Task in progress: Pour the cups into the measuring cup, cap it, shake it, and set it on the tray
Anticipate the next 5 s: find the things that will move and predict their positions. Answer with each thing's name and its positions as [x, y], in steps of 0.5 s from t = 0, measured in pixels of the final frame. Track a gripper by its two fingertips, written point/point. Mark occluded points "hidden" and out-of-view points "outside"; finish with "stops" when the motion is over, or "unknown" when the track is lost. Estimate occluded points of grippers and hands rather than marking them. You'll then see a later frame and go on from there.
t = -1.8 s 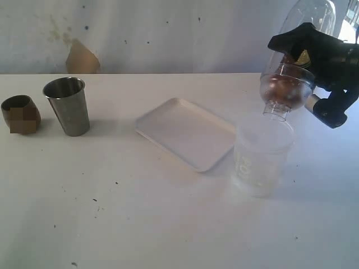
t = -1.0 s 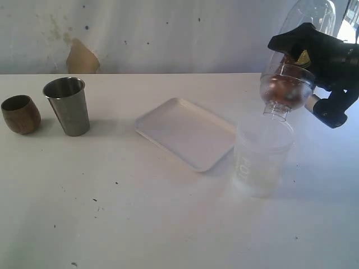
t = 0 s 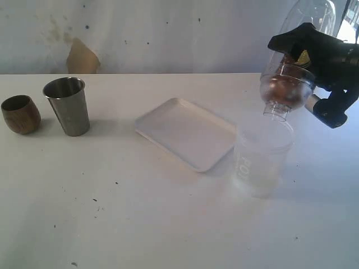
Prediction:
clear plastic measuring shaker: [297, 58] [297, 58] [295, 58] [286, 64] [281, 56] [282, 34] [231, 39] [182, 57] [162, 74] [165, 76] [168, 79]
robot's right gripper: [296, 66]/[272, 42] [296, 65]/[272, 43] [295, 63]/[270, 43] [289, 67]/[271, 36] [275, 76]/[285, 28] [262, 67]/[285, 24] outside/[277, 2] [144, 74]/[175, 68] [141, 85]/[171, 70] [146, 84]/[174, 73] [147, 83]/[176, 73]

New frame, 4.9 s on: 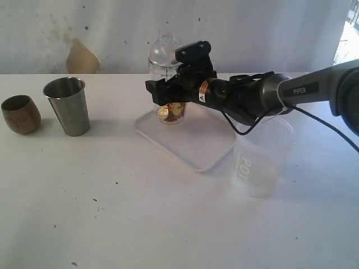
clear plastic measuring shaker: [168, 78] [168, 81] [168, 83] [170, 83] [171, 83] [172, 88] [173, 94] stops
robot's right gripper: [148, 84]/[177, 74] [148, 93]/[176, 79] [149, 88]/[177, 76] [149, 88]/[177, 77] [151, 91]/[179, 80] [149, 91]/[180, 79] [146, 82]/[181, 69] [155, 23]/[198, 13] outside outside outside

